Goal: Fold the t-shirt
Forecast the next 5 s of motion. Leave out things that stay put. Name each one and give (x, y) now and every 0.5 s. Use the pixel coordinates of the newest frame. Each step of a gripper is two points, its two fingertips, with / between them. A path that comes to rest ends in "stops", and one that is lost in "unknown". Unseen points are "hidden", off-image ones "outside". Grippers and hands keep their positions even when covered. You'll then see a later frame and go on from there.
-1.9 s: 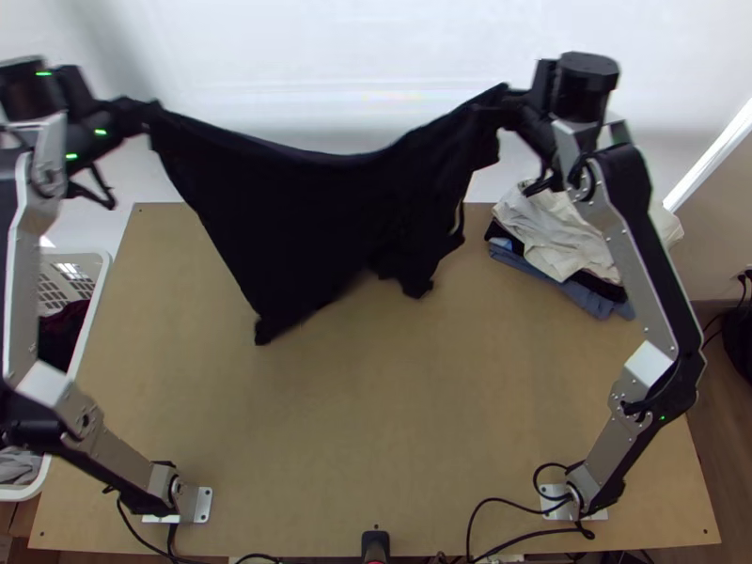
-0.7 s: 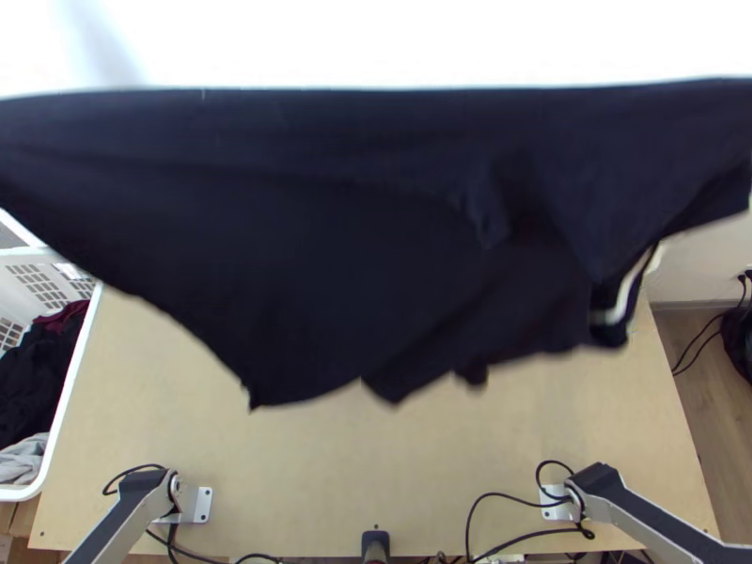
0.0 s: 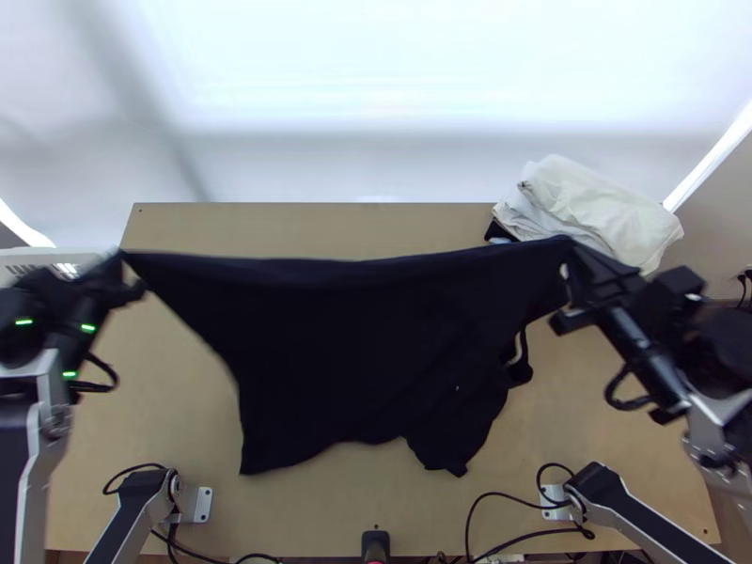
dark navy t-shirt: (358, 343) (368, 343) (372, 335) (372, 331) (372, 331) (372, 331) (372, 331) (372, 331) (348, 284) (347, 273) (364, 292)
robot's left gripper: (103, 256)/(151, 243) (172, 275)/(210, 264) (196, 253)/(229, 239) (229, 250)/(229, 250) (225, 253)/(225, 253) (221, 254)/(221, 254) (221, 262)/(221, 262) (230, 265)/(230, 265) (170, 199)/(170, 199) (79, 110)/(118, 81) outside
robot's right gripper: (562, 232)/(562, 232) (490, 200)/(490, 200) (470, 185)/(470, 185) (466, 186)/(466, 186) (464, 187)/(464, 187) (464, 187)/(464, 187) (464, 187)/(464, 187) (464, 187)/(464, 187) (474, 170)/(474, 170) outside outside

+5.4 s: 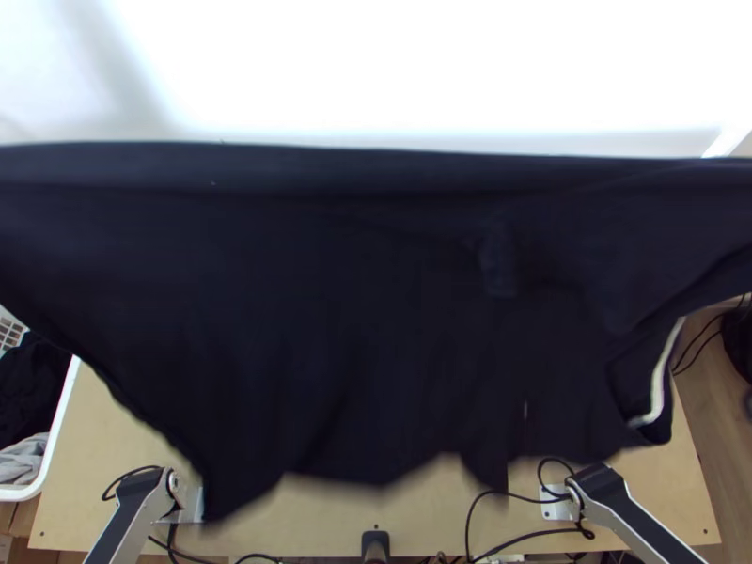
dark navy t-shirt: (378, 308) (380, 425) (378, 414) (376, 374) (374, 342) stops
robot's left gripper: outside (152, 328)/(192, 312) (196, 317)/(202, 314) (190, 275)/(218, 262) (209, 244)/(209, 244) (207, 244)/(213, 241) (200, 239)/(200, 239) (180, 259)/(180, 259) (208, 427)/(208, 427) (220, 464)/(220, 464) (242, 468)/(242, 468)
robot's right gripper: outside (561, 281)/(561, 281) (519, 272)/(519, 272) (508, 229)/(508, 229) (495, 210)/(495, 210) (481, 204)/(481, 204) (491, 197)/(491, 197) (533, 225)/(533, 225) (530, 303)/(530, 303) stops

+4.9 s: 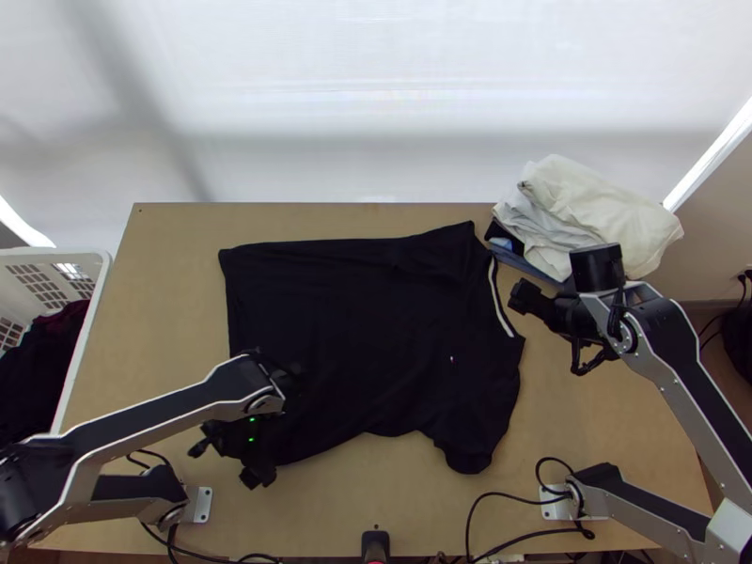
dark navy t-shirt: (372, 340) (372, 340) (372, 340) (372, 339) (372, 339) (372, 338) (372, 338) (375, 333) (365, 294) (358, 214) (357, 146)
robot's left gripper: (239, 468)/(239, 468) (248, 470)/(248, 470) (256, 466)/(256, 466) (257, 452)/(257, 452) (255, 448)/(255, 448) (253, 447)/(253, 447) (251, 448)/(251, 448) (252, 428)/(252, 428) (247, 302)/(247, 302) (153, 171)/(153, 171) (37, 67)/(37, 67)
robot's right gripper: (528, 307)/(528, 307) (531, 305)/(531, 305) (536, 313)/(536, 313) (521, 373)/(521, 373) (518, 394)/(518, 394) (514, 383)/(514, 383) (512, 387)/(512, 387) (515, 378)/(515, 378) (554, 264)/(554, 264) (558, 140)/(558, 140) outside

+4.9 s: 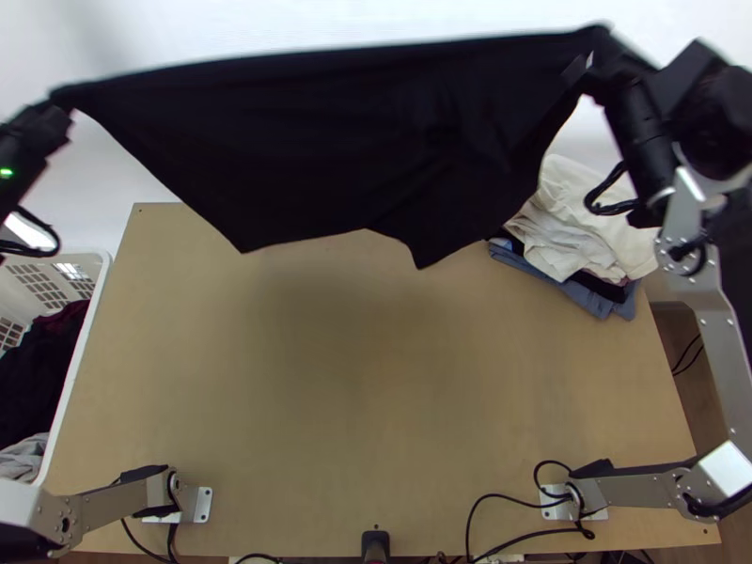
dark navy t-shirt: (358, 139) (350, 174) (364, 303) (348, 382) (349, 380) (349, 362) (348, 343) (348, 328) (348, 328) (348, 337) (348, 341)
robot's left gripper: (60, 82)/(60, 82) outside outside (129, 296)/(129, 296) (167, 293)/(167, 293) (188, 272)/(188, 272) (199, 248)/(199, 248) (205, 230)/(205, 230) (202, 240)/(202, 240) (207, 280)/(207, 280) (213, 308)/(213, 308)
robot's right gripper: (613, 9)/(613, 9) outside outside (569, 287)/(569, 287) (512, 274)/(512, 274) (496, 244)/(496, 244) (483, 227)/(483, 227) (477, 213)/(477, 213) (481, 219)/(481, 219) (486, 241)/(486, 241) (482, 271)/(482, 271)

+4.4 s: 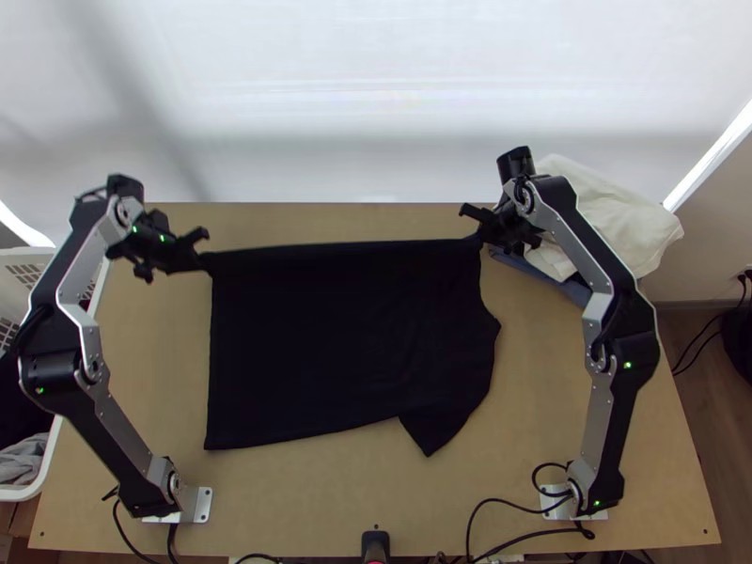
robot's left gripper: (204, 268)/(204, 268) (214, 304)/(214, 304) (206, 314)/(206, 314) (181, 297)/(181, 297) (177, 297)/(177, 297) (173, 302)/(173, 302) (195, 385)/(195, 385) (203, 441)/(203, 441) (210, 451)/(210, 451) (209, 437)/(209, 437) (206, 414)/(206, 414)
robot's right gripper: (485, 236)/(485, 236) (484, 265)/(484, 265) (482, 275)/(482, 275) (500, 297)/(500, 297) (491, 400)/(491, 400) (478, 400)/(478, 400) (469, 392)/(469, 392) (469, 393)/(469, 393) (469, 392)/(469, 392) (484, 371)/(484, 371) (486, 389)/(486, 389)

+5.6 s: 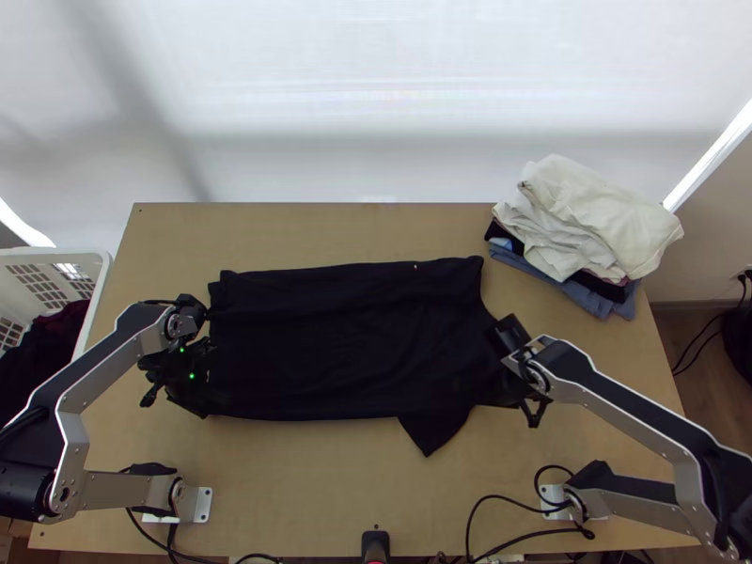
dark navy t-shirt: (351, 343) (351, 337) (351, 323) (348, 310) (347, 302) (347, 301) (347, 301) (347, 302) (332, 303) (307, 303) (282, 304)
robot's left gripper: (205, 414)/(205, 414) (203, 382)/(203, 382) (202, 335)/(202, 335) (197, 300)/(197, 300) (203, 287)/(203, 287) (208, 275)/(208, 275) (192, 270)/(192, 270) (208, 302)/(208, 302) (248, 302)/(248, 302) (212, 302)/(212, 302) (193, 293)/(193, 293)
robot's right gripper: (471, 398)/(471, 398) (483, 385)/(483, 385) (476, 338)/(476, 338) (467, 291)/(467, 291) (455, 252)/(455, 252) (457, 244)/(457, 244) (482, 194)/(482, 194) (491, 190)/(491, 190) (493, 181)/(493, 181) (498, 183)/(498, 183) (496, 191)/(496, 191)

